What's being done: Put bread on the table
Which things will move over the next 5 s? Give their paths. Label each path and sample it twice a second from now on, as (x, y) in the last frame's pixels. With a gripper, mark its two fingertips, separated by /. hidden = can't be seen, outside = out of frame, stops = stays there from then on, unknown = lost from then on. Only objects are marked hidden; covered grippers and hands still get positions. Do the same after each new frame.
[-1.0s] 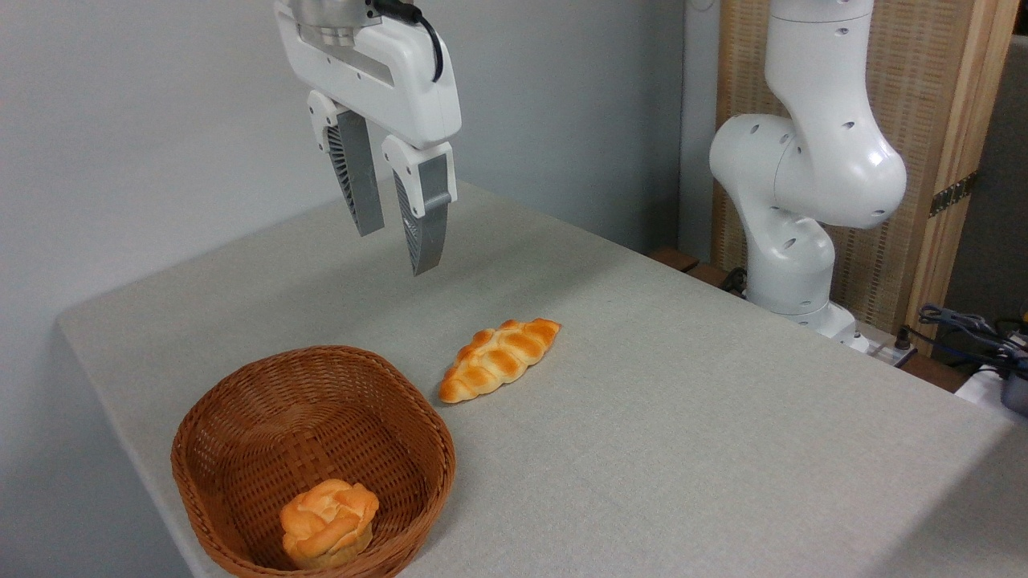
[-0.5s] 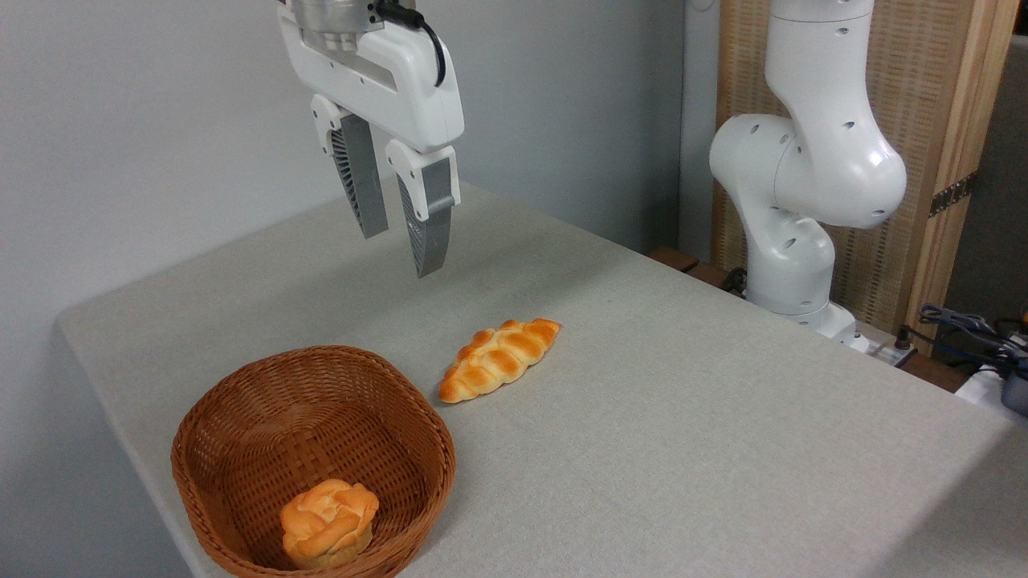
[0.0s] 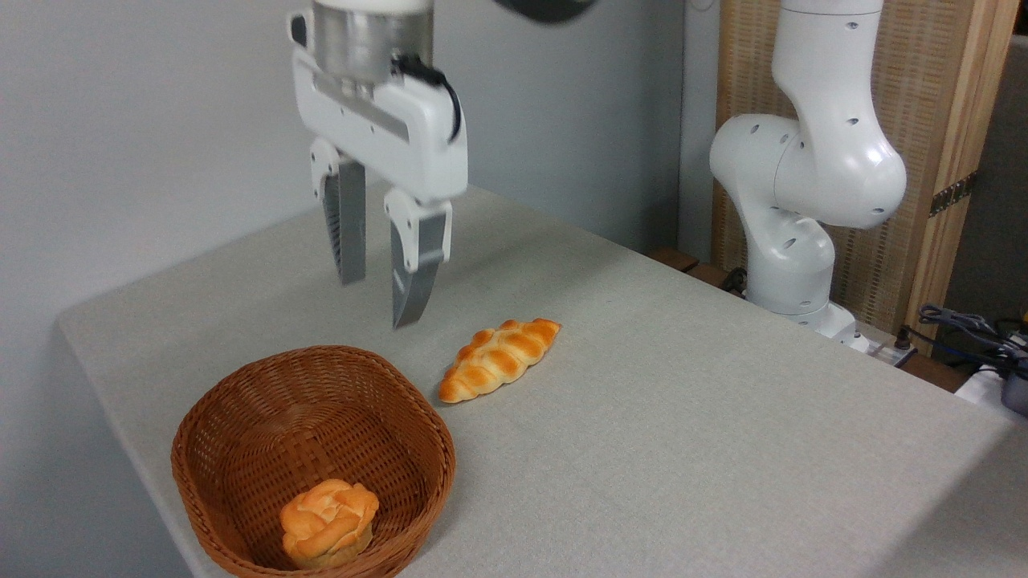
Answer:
round braided bread roll: (329, 523) (329, 523) (329, 527) (328, 529) (332, 504) (400, 429) (493, 407) (525, 433) (520, 442) stops
robot gripper: (352, 281)/(405, 324) (336, 407)/(367, 458) (333, 487)/(354, 538) (339, 510)/(352, 548) (342, 481)/(354, 511) (408, 404)/(421, 431) (499, 384)/(511, 410) (522, 391)/(537, 426) (483, 349)/(512, 395) (412, 287)/(461, 332) (365, 250)/(424, 291)

